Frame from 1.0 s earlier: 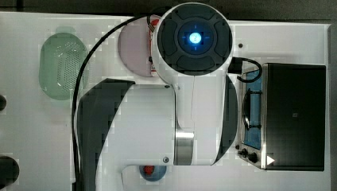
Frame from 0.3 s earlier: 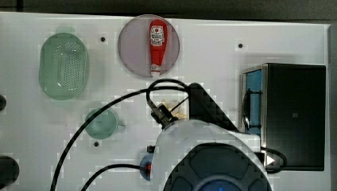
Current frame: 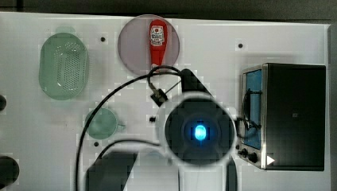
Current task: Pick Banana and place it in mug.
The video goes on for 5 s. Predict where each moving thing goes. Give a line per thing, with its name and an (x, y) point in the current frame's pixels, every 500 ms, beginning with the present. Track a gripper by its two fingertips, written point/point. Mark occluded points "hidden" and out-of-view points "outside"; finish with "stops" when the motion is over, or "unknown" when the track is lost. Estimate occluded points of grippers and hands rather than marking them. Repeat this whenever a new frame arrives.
robot gripper: (171, 121)/(205, 123) (165, 103)/(190, 104) (165, 102)/(188, 103) (166, 108)/(185, 108) (170, 111)/(181, 111) (173, 109)/(184, 108) (180, 110)/(194, 109) (175, 122)/(193, 120) (137, 127)/(153, 125) (97, 132)/(112, 130) (82, 131)/(95, 129)

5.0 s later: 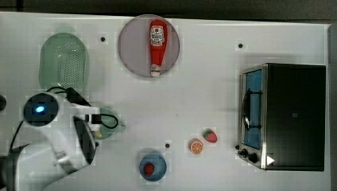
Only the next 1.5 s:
peeled yellow toy banana: (91, 130) (105, 127) hidden hidden
robot gripper: (83, 130)/(96, 129) (96, 127)/(108, 126) (90, 127)/(106, 127) (83, 130)/(105, 129)

